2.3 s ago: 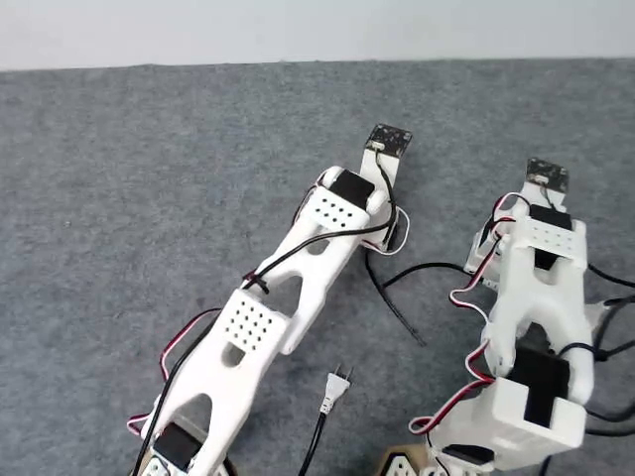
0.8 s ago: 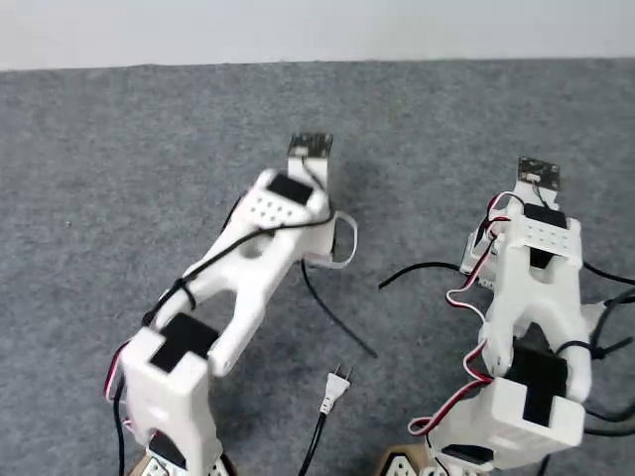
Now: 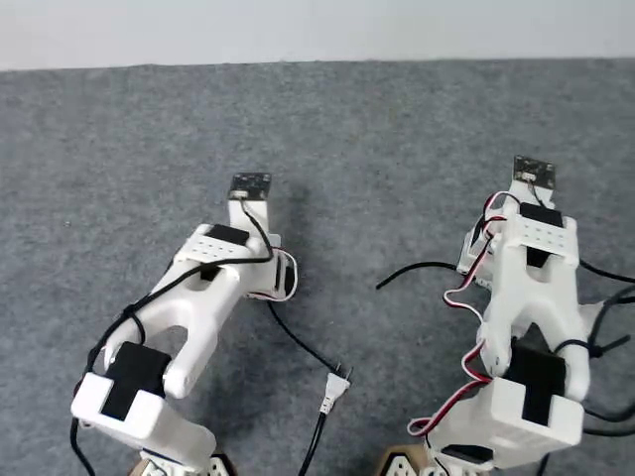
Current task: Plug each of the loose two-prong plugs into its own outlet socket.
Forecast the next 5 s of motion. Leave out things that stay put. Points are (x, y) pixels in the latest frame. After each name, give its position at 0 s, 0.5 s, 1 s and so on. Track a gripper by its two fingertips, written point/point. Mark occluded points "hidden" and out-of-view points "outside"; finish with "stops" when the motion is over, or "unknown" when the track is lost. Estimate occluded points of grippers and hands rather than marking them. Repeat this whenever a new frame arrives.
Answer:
white outlet socket with black cord: (268, 260) (270, 258) hidden hidden (232, 270) (232, 275) (237, 272) (242, 272) (248, 273) stops
left gripper: (253, 267)/(281, 269) (253, 273)/(285, 283) (251, 272)/(282, 284) (237, 264)/(266, 271) (218, 269)/(247, 272) (210, 286)/(239, 279) (215, 280)/(244, 271) (207, 280)/(239, 274) (193, 284)/(227, 284) (184, 288)/(217, 290) (179, 292)/(209, 295)
right gripper: (480, 278)/(504, 284) (480, 278)/(504, 284) (480, 278)/(504, 284) (480, 278)/(504, 284) (480, 278)/(504, 284) (478, 278)/(503, 283) (477, 278)/(503, 283) (462, 281)/(491, 284) (439, 286)/(470, 287) (414, 314)/(435, 310) (388, 357)/(390, 346)

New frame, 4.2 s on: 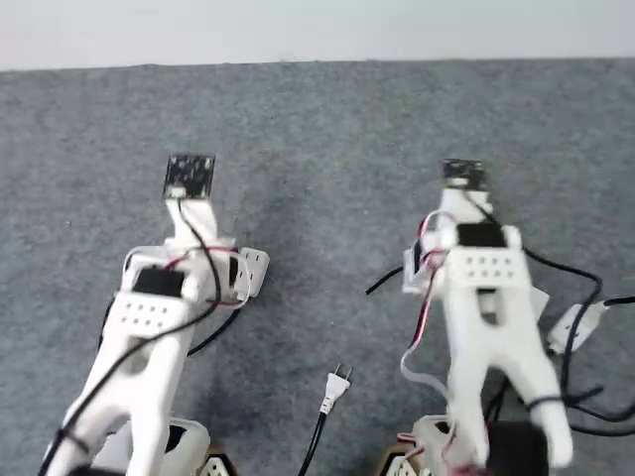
white two-prong plug with straight cord: (335, 390) hidden hidden hidden hidden (359, 405) hidden hidden hidden hidden (344, 414)
left gripper: (187, 286)/(222, 288) (182, 290)/(214, 292) (177, 294)/(205, 297) (173, 297)/(196, 301) stops
right gripper: (430, 289)/(461, 289) (403, 331)/(417, 324) (377, 374)/(372, 360) (351, 416)/(327, 396) (348, 404)/(334, 379) (340, 377)/(341, 347) (349, 409)/(340, 382) (351, 417)/(340, 391) (350, 417)/(340, 394) (350, 417)/(341, 398) (349, 417)/(341, 402)

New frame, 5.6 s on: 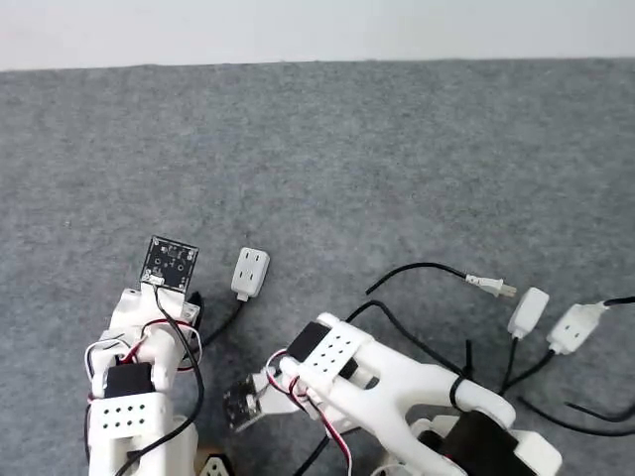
white two-prong plug with straight cord: (344, 414) (347, 406) hidden (374, 350) (375, 346) (373, 345) (375, 347) (375, 342) hidden hidden (313, 278)
left gripper: (173, 298)/(196, 302) (173, 298)/(196, 302) (173, 298)/(196, 302) (173, 298)/(196, 302) (173, 298)/(196, 302) (173, 298)/(196, 302) (176, 298)/(199, 302) (185, 306)/(208, 312) (186, 320)/(209, 326) (182, 314)/(206, 320) (178, 309)/(202, 314)
right gripper: (348, 418)/(341, 406) (350, 412)/(346, 399) (371, 357)/(380, 348) (369, 348)/(381, 341) (367, 345)/(379, 337) (366, 345)/(378, 336) (367, 346)/(379, 337) (367, 342)/(379, 333) (340, 308)/(352, 299) (326, 298)/(338, 289) (311, 288)/(323, 279)

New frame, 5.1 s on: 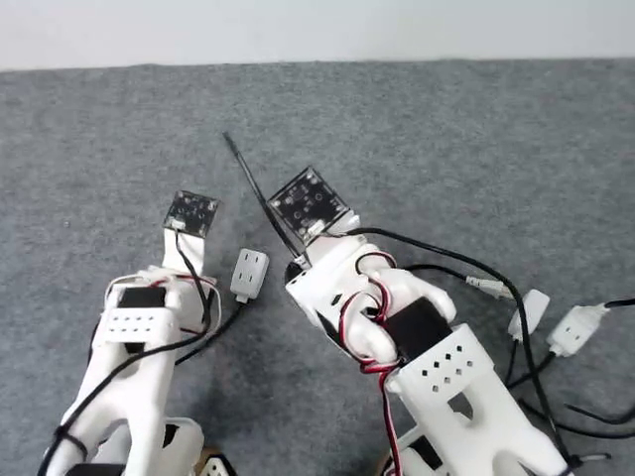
white two-prong plug with straight cord: (313, 278) (293, 293) hidden hidden hidden hidden hidden hidden hidden hidden hidden
left gripper: (178, 307)/(201, 312) (190, 307)/(212, 316) (196, 322)/(216, 335) (165, 316)/(188, 320) (153, 313)/(177, 313) stops
right gripper: (309, 286)/(320, 277) (290, 300)/(301, 291) (278, 306)/(289, 297) (263, 277)/(275, 270) (255, 261)/(268, 254) (256, 260)/(268, 253) (256, 259)/(269, 253) (259, 258)/(272, 251) (264, 255)/(277, 249) (269, 253)/(282, 247) (263, 266)/(274, 258)

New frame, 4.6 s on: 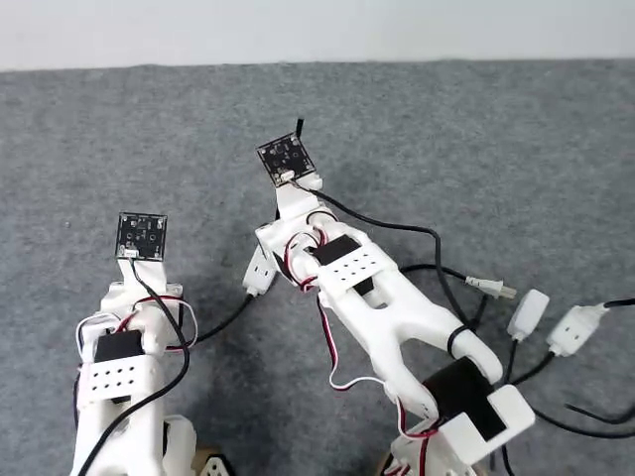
white outlet socket with black cord: (262, 269) (262, 280) (269, 292) (276, 308) (283, 336) (298, 338) (323, 328) (322, 322) (324, 316) (324, 316) (355, 284)
white two-prong plug with straight cord: hidden hidden hidden hidden (287, 319) (310, 317) (341, 312) (339, 312) hidden hidden hidden
right gripper: (270, 253)/(283, 247) (261, 270)/(272, 261) (265, 277)/(277, 270) (269, 286)/(282, 279) (269, 301)/(291, 289) (303, 287)/(332, 274) (358, 261)/(389, 251) (359, 277)/(383, 260) (329, 321)/(333, 287) (326, 332)/(321, 300) (354, 298)/(358, 272)

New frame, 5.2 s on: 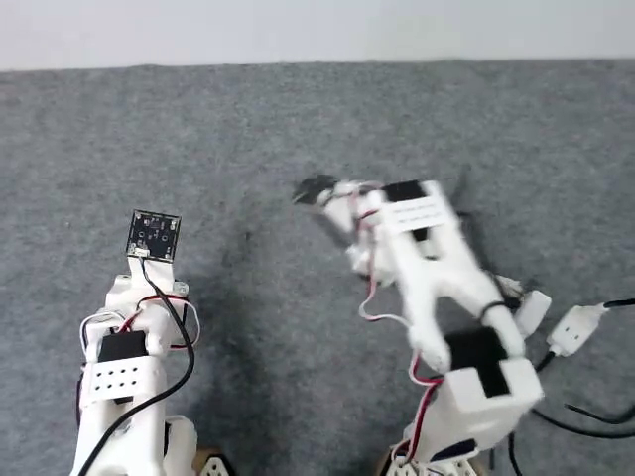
white outlet socket with black cord: (375, 263) (526, 250) hidden hidden (569, 319) stops
white joined socket and plug pair: (576, 328) (576, 328) hidden hidden (595, 348) stops
left gripper: (158, 309)/(182, 312) (170, 303)/(192, 307) (170, 313)/(192, 317) (166, 316)/(188, 318) (162, 319)/(183, 321) (159, 331)/(178, 332) (162, 351)/(178, 353) stops
right gripper: (370, 276)/(382, 251) (515, 259)/(538, 244) (547, 314)/(573, 302) (510, 320)/(536, 315) (468, 329)/(492, 327) (417, 349)/(434, 342) (415, 359)/(429, 353) stops

